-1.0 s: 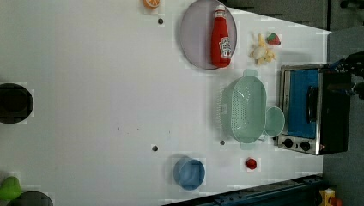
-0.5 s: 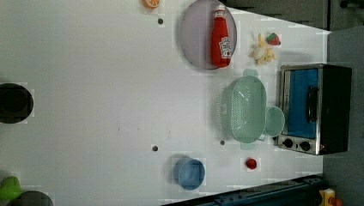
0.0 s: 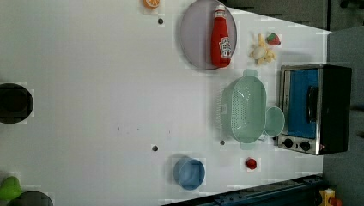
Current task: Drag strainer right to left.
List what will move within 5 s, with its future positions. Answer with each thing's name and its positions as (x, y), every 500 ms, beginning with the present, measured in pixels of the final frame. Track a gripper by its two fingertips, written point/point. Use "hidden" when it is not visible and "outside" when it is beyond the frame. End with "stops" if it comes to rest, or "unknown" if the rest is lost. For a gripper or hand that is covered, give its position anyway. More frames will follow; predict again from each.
green oval strainer: (245, 109) (245, 109) (245, 109) (242, 109) (237, 109) (225, 108) (213, 109) (199, 108) (183, 101) (163, 103) (140, 106)
black robot gripper: (351, 108)/(358, 141) (262, 112)/(273, 135) (247, 103)/(253, 126) (236, 104)/(238, 128) (224, 104)/(224, 129) (210, 103)/(211, 130) (198, 102)/(197, 129) (182, 97)/(179, 125) (163, 94)/(161, 124) (140, 95)/(137, 125) (114, 99)/(113, 129)

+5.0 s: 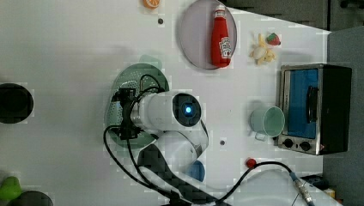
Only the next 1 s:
black robot gripper: (112, 99)/(111, 129) (154, 94)/(160, 127) (196, 89)/(210, 124)

